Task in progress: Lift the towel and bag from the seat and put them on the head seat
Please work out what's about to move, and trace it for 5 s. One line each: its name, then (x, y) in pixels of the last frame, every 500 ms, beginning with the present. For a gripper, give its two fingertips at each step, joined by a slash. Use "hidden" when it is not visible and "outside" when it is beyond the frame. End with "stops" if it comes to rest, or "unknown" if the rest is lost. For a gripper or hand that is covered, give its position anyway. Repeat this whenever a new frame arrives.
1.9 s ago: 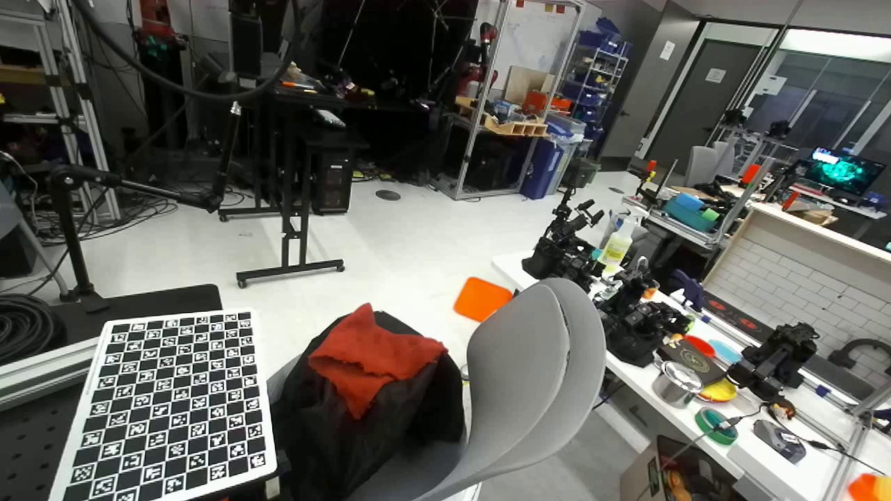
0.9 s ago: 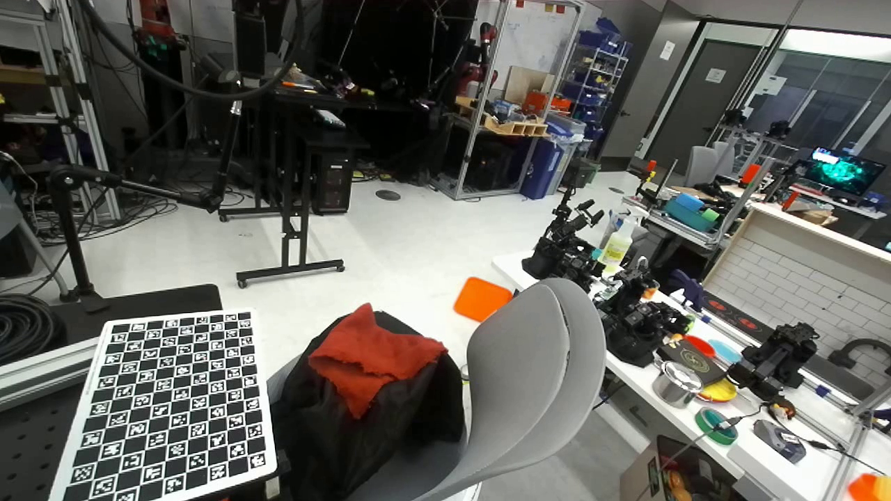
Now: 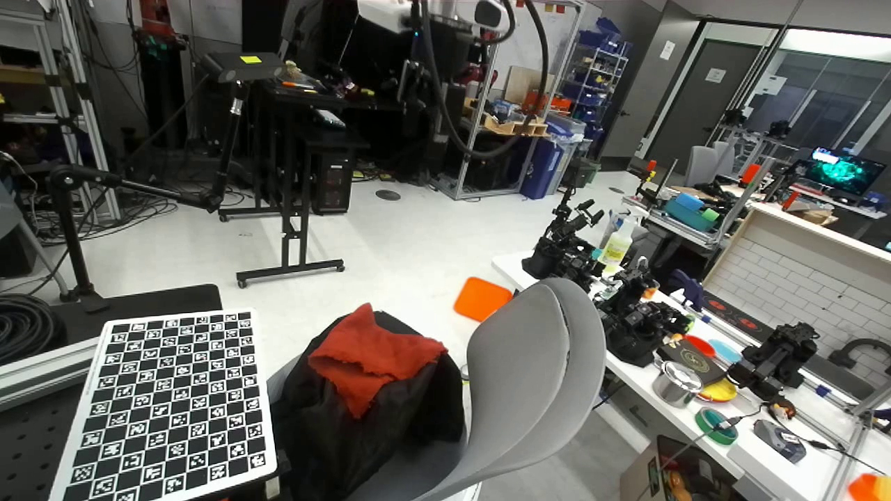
gripper: (431, 155)/(409, 135) (437, 212)/(414, 190) (419, 245)/(397, 222) (419, 251)/(398, 229) (410, 265)/(387, 245) (409, 298)/(379, 282) (406, 306)/(375, 293) (393, 314)/(361, 301) (377, 320)/(348, 306) (365, 336)/(354, 329) (367, 332)/(366, 331)

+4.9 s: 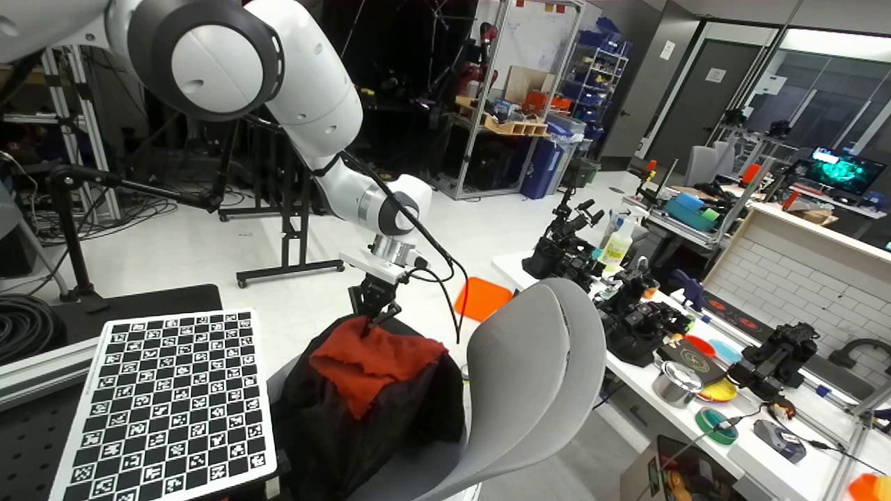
red towel: (373, 362) (389, 335) (444, 320) (508, 307) (565, 301) (578, 337) (582, 364) (563, 363) (551, 357) (542, 344) (532, 327)
black fabric bag: (362, 399) (362, 399) (362, 399) (362, 399) (362, 399) (362, 399) (362, 399) (361, 399) (359, 396) (355, 391) (349, 383)
grey office chair: (455, 406) (455, 406) (455, 406) (455, 406) (455, 406) (455, 406) (455, 406) (453, 405) (446, 402) (435, 396) (420, 388)
gripper: (363, 335)/(361, 335) (402, 306)/(400, 305) (482, 268)/(480, 267) (582, 245)/(579, 245) (618, 273)/(615, 272) (626, 366)/(623, 364) (663, 391)/(659, 388) (612, 391)/(609, 388) (611, 388)/(608, 385) (607, 394)/(589, 376) (620, 376)/(575, 337)

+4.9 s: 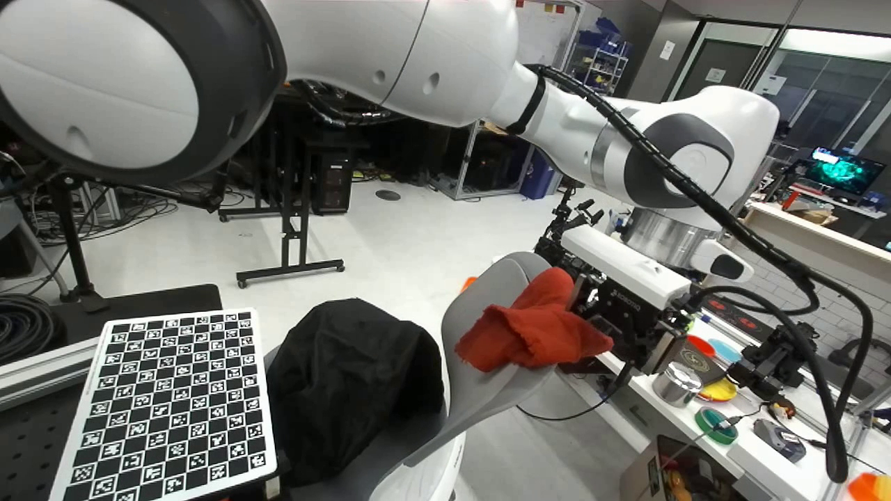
gripper: (616, 383)/(575, 346) (620, 273)/(570, 248) (525, 219)/(487, 204) (473, 259)/(439, 243) (446, 303)/(413, 287) (437, 322)/(402, 307) (428, 331)/(393, 316) (426, 333)/(391, 318) (426, 346)/(392, 331) (418, 347)/(402, 340) (412, 343)/(411, 343)

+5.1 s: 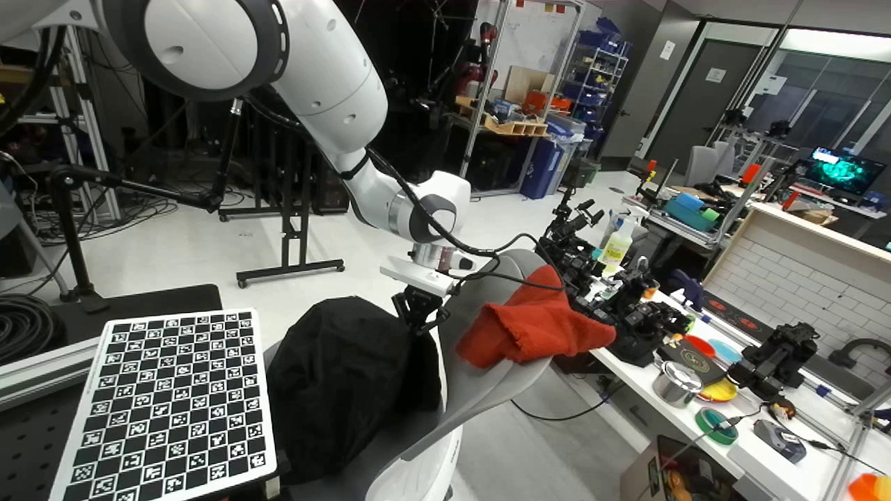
black fabric bag: (348, 381) (355, 375) (369, 360) (404, 314) (443, 264) (493, 218) (535, 210) (540, 248) (530, 271) (515, 273) (500, 269)
gripper: (412, 343)/(412, 342) (418, 316)/(417, 316) (428, 288)/(427, 288) (453, 243)/(453, 243) (489, 176)/(488, 176) (546, 113)/(545, 113) (599, 93)/(598, 93) (617, 171)/(616, 171) (612, 237)/(612, 237) (572, 297)/(572, 297) (562, 294)/(561, 294)

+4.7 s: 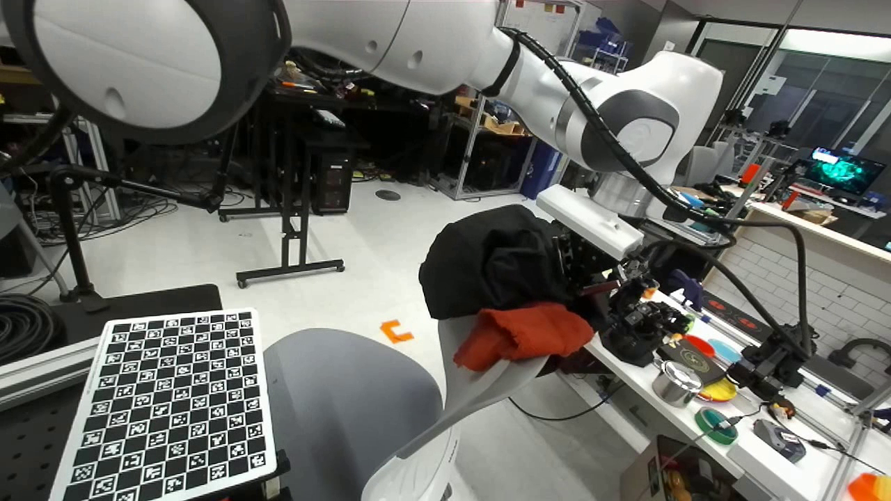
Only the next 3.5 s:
red towel: (522, 333) (514, 317) (506, 304) stops
black fabric bag: (507, 273) (494, 266) (490, 261) stops
grey office chair: (414, 385) (404, 380) (397, 375) stops
gripper: (568, 302)/(567, 301) (560, 290)/(553, 284) (579, 254)/(548, 235) (579, 196)/(537, 177) (532, 173)/(494, 157) (466, 169)/(431, 158) (431, 193)/(396, 185) (409, 194)/(372, 189)

